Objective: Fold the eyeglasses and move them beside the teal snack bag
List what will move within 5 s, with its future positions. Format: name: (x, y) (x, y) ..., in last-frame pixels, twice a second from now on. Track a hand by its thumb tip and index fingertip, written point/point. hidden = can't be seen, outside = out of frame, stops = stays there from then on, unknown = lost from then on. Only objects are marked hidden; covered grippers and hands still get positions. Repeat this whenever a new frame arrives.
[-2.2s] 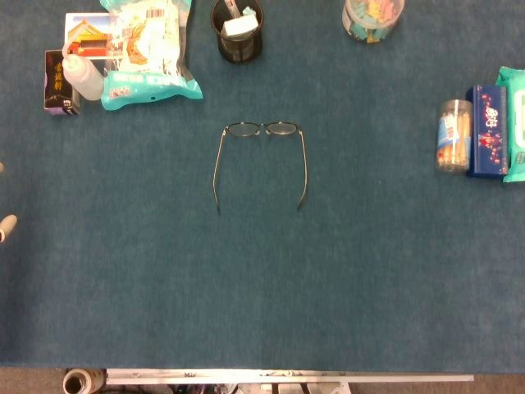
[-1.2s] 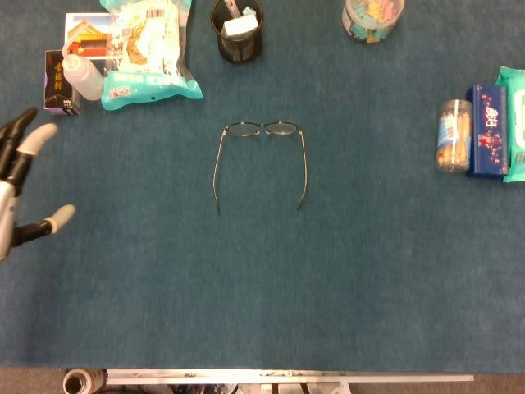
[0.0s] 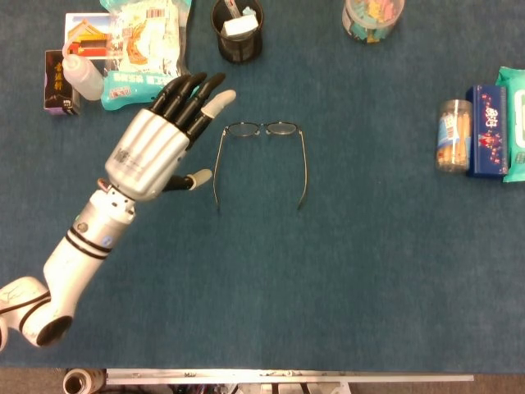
thin-framed eyeglasses: (261, 151) (261, 151) (261, 151) (261, 151) (261, 151) (261, 151) (261, 151) (261, 151) (261, 147) (260, 134) (259, 122)
five-fingered robot hand: (209, 172)/(233, 94) (220, 158)/(245, 79) (227, 149)/(255, 73) (244, 158)/(260, 127) (250, 172)/(265, 144) (258, 167)/(269, 157) (262, 163)/(275, 155) (262, 158)/(274, 150) (260, 153)/(272, 144) (262, 147)/(277, 135) (262, 136)/(280, 120)

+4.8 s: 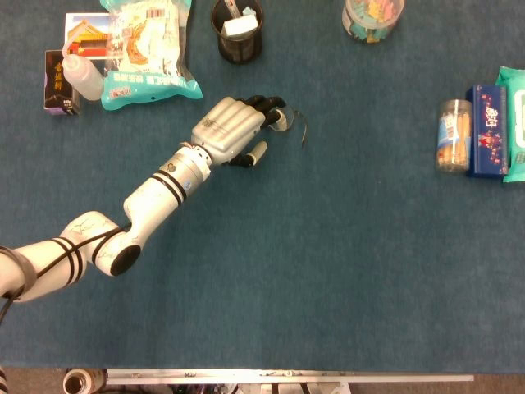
thin-framed eyeglasses: (259, 125) (258, 118) (258, 118) (258, 118) (258, 118) (258, 118) (258, 118) (256, 120) (243, 123) (220, 128) (191, 130)
five-fingered robot hand: (264, 144)/(281, 129) (258, 124)/(279, 107) (231, 112)/(247, 48) (230, 120)/(231, 43) (240, 122)/(241, 56) (235, 123)/(237, 95) (231, 124)/(229, 110) (222, 121)/(216, 116) (204, 119)/(196, 119) (180, 116)/(171, 118) (147, 115)/(137, 118)

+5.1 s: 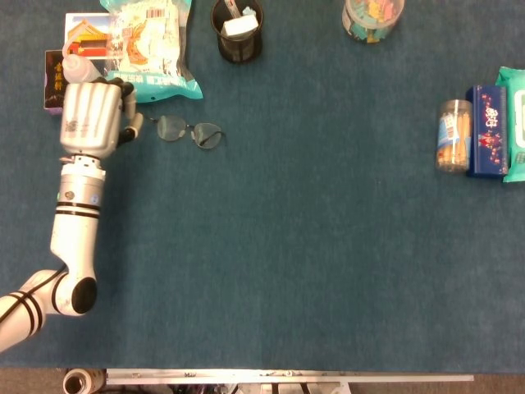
thin-framed eyeglasses: (185, 130) (162, 128) (162, 128) (162, 128) (162, 128) (162, 128) (163, 128) stops
five-fingered robot hand: (140, 115)/(130, 117) (116, 112)/(106, 115) (120, 116)/(113, 90) (107, 113)/(100, 66) (82, 105)/(71, 55) (86, 102)/(73, 52) (106, 99)/(94, 49) (134, 104)/(126, 55) (166, 114)/(165, 65) (185, 124)/(189, 76) (194, 130)/(203, 85)

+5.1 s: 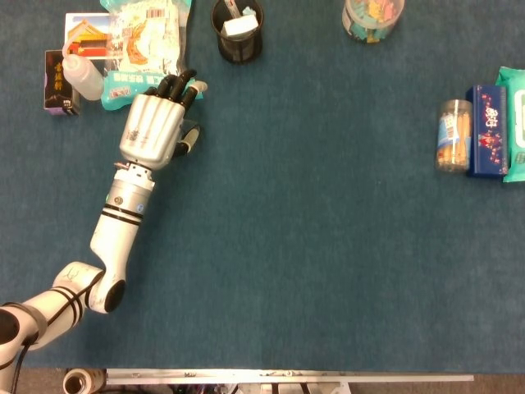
five-fingered robot hand: (196, 130)/(205, 87) (202, 135)/(214, 92) (202, 134)/(213, 91) (175, 128)/(181, 81) (151, 124)/(152, 73) (187, 123)/(192, 69) (211, 124)/(220, 71) (222, 122)/(233, 71) (205, 115)/(212, 64) (190, 112)/(192, 60) (185, 111)/(188, 64)

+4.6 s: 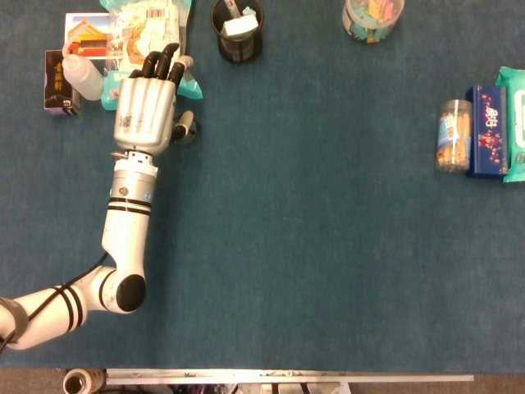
five-fingered robot hand: (189, 112)/(191, 62) (184, 111)/(187, 65) (183, 112)/(186, 68) (190, 108)/(195, 63) (193, 103)/(199, 57) (180, 106)/(183, 61) (168, 108)/(169, 64) (165, 114)/(165, 70) (162, 118)/(161, 75) (160, 113)/(159, 69) (154, 105)/(155, 62)

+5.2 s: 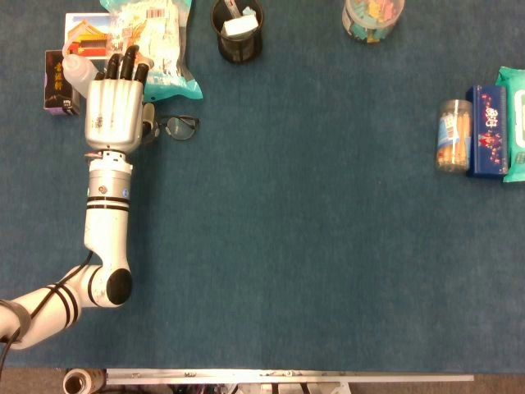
five-fingered robot hand: (149, 105)/(151, 63) (149, 111)/(150, 71) (149, 118)/(150, 80) (146, 122)/(148, 83) (146, 118)/(141, 83) (153, 134)/(159, 121) (168, 147)/(178, 138) (171, 149)/(181, 140) (170, 150)/(180, 142) stops

